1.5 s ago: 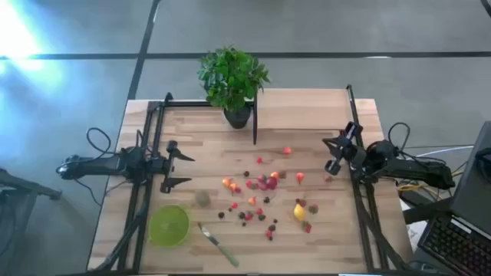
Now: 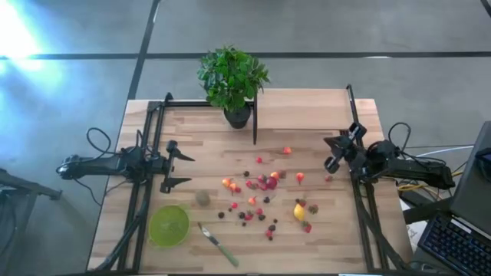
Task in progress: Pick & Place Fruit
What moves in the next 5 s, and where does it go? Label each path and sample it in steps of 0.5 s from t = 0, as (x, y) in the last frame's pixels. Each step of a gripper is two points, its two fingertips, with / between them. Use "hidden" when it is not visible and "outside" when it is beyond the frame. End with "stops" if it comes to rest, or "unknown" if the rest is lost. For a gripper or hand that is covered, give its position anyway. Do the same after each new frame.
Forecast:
robot's left gripper: (195, 162)/(192, 179) (195, 162)/(192, 179) (186, 148)/(185, 167) (161, 123)/(163, 146) (195, 140)/(191, 160) (199, 168)/(197, 186) (190, 203)/(190, 220) (166, 203)/(175, 216) (160, 193)/(168, 207) (163, 194)/(169, 208) (167, 198)/(169, 210)
robot's right gripper: (323, 139)/(323, 139) (324, 137)/(324, 137) (329, 134)/(329, 134) (306, 134)/(306, 134) (305, 144)/(305, 144) (304, 148)/(304, 148) stops

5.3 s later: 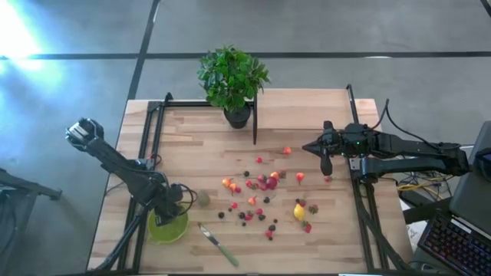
green colander: (167, 222) (181, 215) (194, 208) (216, 191) (219, 186) (224, 180) (228, 177) (228, 179) (229, 180) (237, 177) (256, 153)
robot's left gripper: (167, 201)/(168, 207) (170, 207)/(170, 208) (188, 190)/(188, 191) (207, 177)/(207, 178) (210, 171)/(211, 172) (211, 168)/(212, 168) (214, 165)/(215, 165) (214, 167)/(215, 167) (215, 167)/(215, 167) (214, 166)/(219, 172) (211, 158)/(216, 167)
robot's right gripper: (302, 148)/(302, 148) (302, 148)/(302, 148) (302, 148)/(302, 148) (297, 155)/(297, 155) (283, 180)/(283, 180) (270, 193)/(268, 189) (257, 198)/(250, 190) (249, 197)/(243, 190) (246, 192)/(246, 192) (250, 191)/(250, 191) (277, 188)/(277, 188)

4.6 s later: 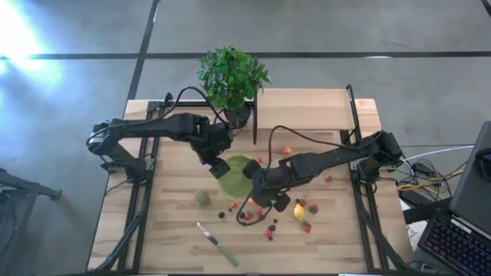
green colander: (239, 176) (260, 147) (282, 118) (288, 103) (286, 103) (282, 102) (282, 102) (286, 102) (306, 99) (322, 99) (329, 100)
robot's left gripper: (214, 166)/(220, 173) (209, 155)/(214, 164) (223, 151)/(225, 161) (220, 153)/(219, 165) (214, 157)/(212, 170) stops
robot's right gripper: (254, 193)/(254, 193) (282, 183)/(282, 183) (293, 140)/(293, 140) (291, 123)/(291, 123) (287, 122)/(287, 122) (282, 121)/(282, 121) (283, 120)/(283, 119) (283, 120)/(283, 120) (307, 119)/(307, 119) (323, 116)/(323, 116) (322, 118)/(322, 118)

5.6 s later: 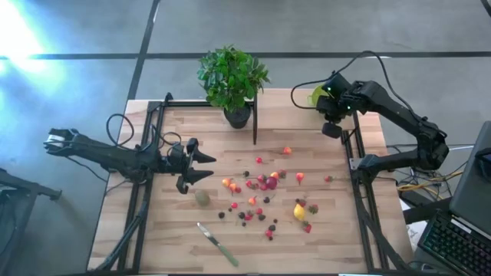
robot's left gripper: (215, 158)/(213, 170) (215, 158)/(213, 170) (215, 158)/(213, 170) (215, 158)/(213, 170) (215, 158)/(213, 170) (216, 159)/(214, 171) (216, 161)/(215, 174) (207, 162)/(206, 175) (200, 161)/(200, 172) (197, 164)/(197, 175) (197, 165)/(196, 176)
robot's right gripper: (325, 118)/(325, 118) (324, 120)/(325, 117) (323, 116)/(326, 109) (315, 120)/(316, 116) (308, 142)/(308, 142) (327, 156)/(327, 156) (335, 169)/(335, 169) (344, 175)/(344, 174) (339, 181)/(342, 174) (335, 183)/(339, 175) (333, 184)/(337, 177)

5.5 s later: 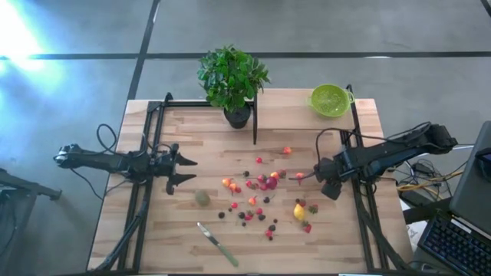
robot's right gripper: (332, 185)/(336, 178) (332, 184)/(335, 179) (332, 181)/(333, 179) (327, 182)/(327, 182) (317, 154)/(317, 154) (327, 119)/(327, 119) (335, 110)/(336, 110) (334, 110)/(334, 110) (333, 111)/(336, 108) (325, 109)/(329, 105) (314, 140)/(315, 138)

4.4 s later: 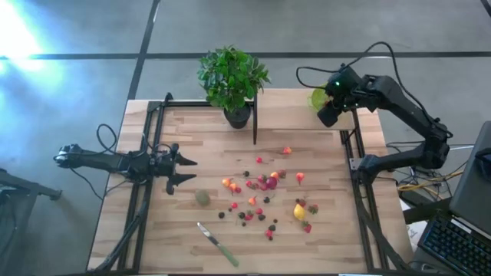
robot's right gripper: (327, 108)/(332, 103) (315, 132)/(316, 130) (316, 163)/(317, 161) (318, 172)/(318, 168) (313, 177)/(313, 171) (309, 187)/(308, 181) (310, 196)/(308, 189) (312, 196)/(311, 189) (313, 197)/(312, 188) (312, 198)/(310, 190) (310, 199)/(308, 190)

